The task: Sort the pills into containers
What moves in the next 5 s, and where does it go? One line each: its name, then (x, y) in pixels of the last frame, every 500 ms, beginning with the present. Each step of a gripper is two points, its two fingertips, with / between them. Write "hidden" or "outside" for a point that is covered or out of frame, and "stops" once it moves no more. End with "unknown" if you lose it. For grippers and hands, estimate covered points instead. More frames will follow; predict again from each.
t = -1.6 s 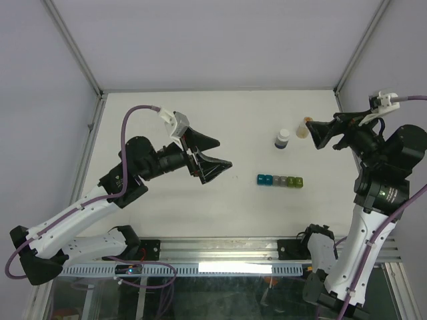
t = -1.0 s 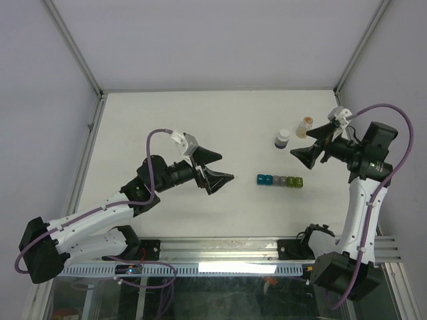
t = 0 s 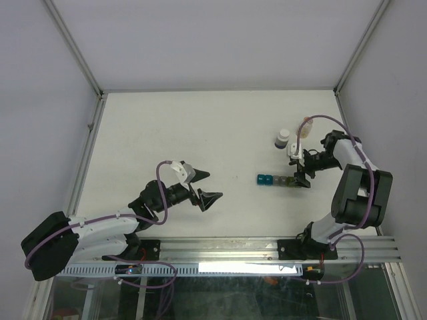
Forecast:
multicolored pill organizer: (280, 181) (280, 181) (278, 181) (264, 183) (245, 186) (235, 185) (231, 185) (231, 186) stops
robot's left gripper: (209, 174)/(222, 193) (210, 175)/(223, 193) (210, 175)/(223, 194) (211, 176)/(224, 194) (210, 178)/(223, 185) (209, 182)/(221, 183) (219, 186)/(227, 185) (225, 185)/(227, 185) (225, 186)/(227, 185) (225, 188)/(227, 188) (226, 190)/(228, 189)
robot's right gripper: (289, 183)/(289, 165) (283, 189)/(282, 174) (281, 187)/(281, 177) (275, 186)/(274, 177) (246, 191)/(243, 181) (238, 189)/(236, 180) (231, 188)/(228, 178) (231, 189)/(229, 179) (232, 189)/(230, 178) (235, 181)/(235, 167) (232, 178)/(232, 173)

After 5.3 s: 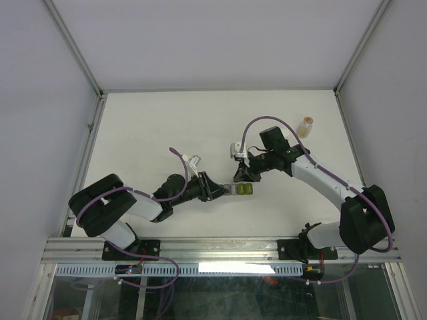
multicolored pill organizer: (230, 189) (231, 189) (233, 189) (234, 187) (235, 186) stops
robot's left gripper: (226, 190)/(228, 190) (226, 192)/(229, 192) (223, 190)/(230, 191) (210, 184)/(221, 186) (199, 184)/(211, 186) (197, 184)/(209, 187) (200, 175)/(211, 184) (220, 174)/(224, 176) (223, 181)/(225, 181) (223, 181)/(226, 181) (225, 175)/(231, 176)
robot's right gripper: (233, 180)/(233, 179) (234, 183)/(234, 182) (237, 183)/(236, 182) (237, 179)/(237, 179) (238, 177)/(238, 177) (237, 171)/(237, 164) (262, 150)/(266, 140) (237, 178)/(237, 178) (238, 174)/(238, 174) (239, 173)/(239, 172) (253, 160)/(255, 155)

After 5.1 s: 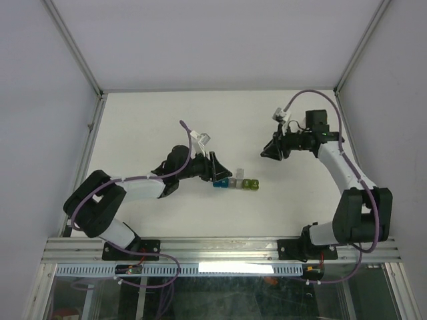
clear pill bottle with orange top: (304, 127) (304, 127) (304, 128) (305, 129) (298, 151) (271, 175) (261, 185) (260, 189) (260, 191) (255, 192) (252, 192)
robot's left gripper: (225, 172)/(232, 174) (215, 156)/(226, 167) (211, 162)/(223, 172) (211, 163)/(222, 173) (228, 177)/(236, 200) (249, 171)/(263, 192) (255, 177)/(270, 192) (260, 188)/(266, 199) (256, 194)/(259, 206) (252, 193)/(256, 205) (252, 192)/(256, 204)
robot's right gripper: (260, 154)/(263, 149) (306, 132)/(319, 128) (301, 121)/(315, 115) (304, 122)/(311, 119) (298, 145)/(304, 140) (269, 171)/(272, 163) (262, 180)/(264, 173) (262, 188)/(263, 180) (263, 196)/(261, 174) (260, 190)/(265, 175) (256, 191)/(259, 184)

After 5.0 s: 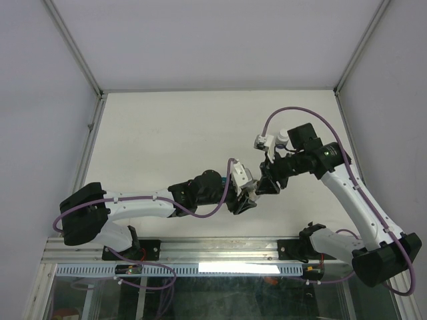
clear pill bottle with orange top: (252, 192) (255, 197) (254, 197) (251, 193) (251, 193) (253, 197) (256, 200) (254, 198) (254, 194) (254, 195) (255, 198)
robot's left gripper: (252, 192)/(256, 204) (254, 197)/(255, 210) (252, 198)/(254, 210) (251, 195)/(254, 206) (251, 195)/(254, 206) (253, 199)/(255, 210) (257, 204)/(258, 216) (255, 201)/(258, 212) (256, 196)/(259, 207) (257, 199)/(259, 211) (255, 202)/(256, 214)
robot's right gripper: (256, 192)/(259, 184) (264, 201)/(260, 191) (262, 207)/(259, 180) (255, 197)/(260, 181) (254, 193)/(257, 185) (258, 198)/(259, 190) (265, 208)/(261, 187) (261, 198)/(268, 179) (258, 192)/(264, 182) (261, 196)/(261, 188) (262, 205)/(255, 178)

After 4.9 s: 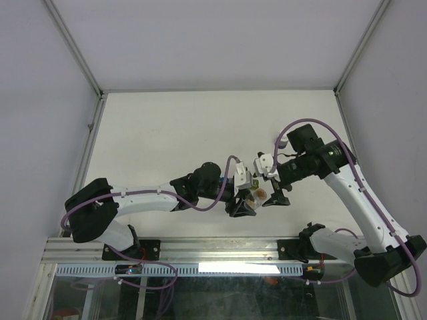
robot's right gripper: (262, 205)/(254, 178) (260, 201)/(264, 179) (256, 198)/(261, 183) (257, 195)/(259, 187) (262, 201)/(258, 190) (265, 209)/(261, 180) (256, 199)/(261, 181) (258, 198)/(259, 189) (262, 202)/(257, 192) (260, 202)/(255, 191) (260, 206)/(253, 183)

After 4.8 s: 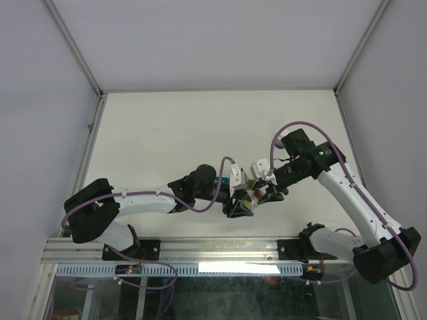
robot's right gripper: (257, 202)/(253, 191) (261, 207)/(257, 179) (251, 199)/(256, 180) (249, 198)/(253, 183) (250, 195)/(252, 188) (255, 203)/(250, 193) (255, 202)/(249, 193) (257, 209)/(247, 190) (258, 205)/(252, 178) (253, 197)/(257, 178) (250, 196)/(254, 182)

